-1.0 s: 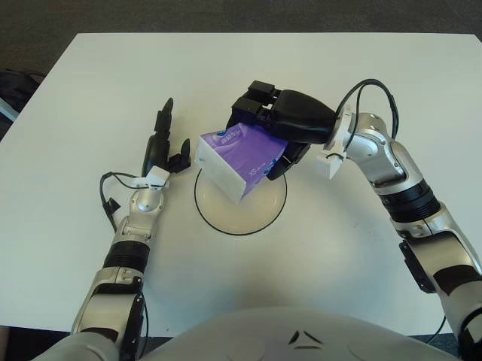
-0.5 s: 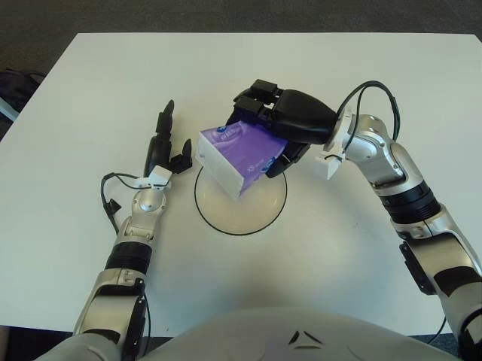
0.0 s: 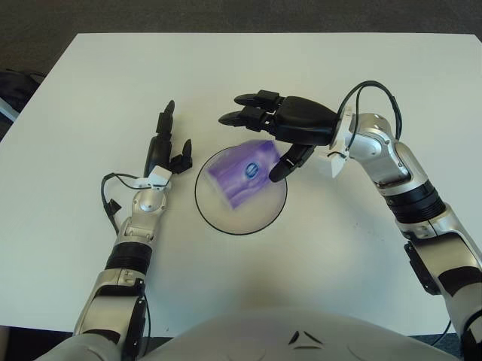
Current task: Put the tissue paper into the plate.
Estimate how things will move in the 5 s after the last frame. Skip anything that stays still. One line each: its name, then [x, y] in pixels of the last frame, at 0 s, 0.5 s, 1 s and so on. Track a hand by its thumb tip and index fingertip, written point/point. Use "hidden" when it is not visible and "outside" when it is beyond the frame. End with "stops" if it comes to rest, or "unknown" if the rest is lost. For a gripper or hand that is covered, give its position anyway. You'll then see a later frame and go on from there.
purple tissue pack: [243, 174] [241, 190] stops
right robot hand: [272, 180]/[219, 120] [273, 181]/[218, 116] [273, 180]/[218, 115] [276, 164]/[229, 93] [279, 147]/[240, 71] [288, 127]/[270, 60] [297, 107]/[300, 49] [302, 105]/[317, 56] [303, 122]/[317, 80] [306, 129]/[322, 88] [307, 130]/[325, 91]

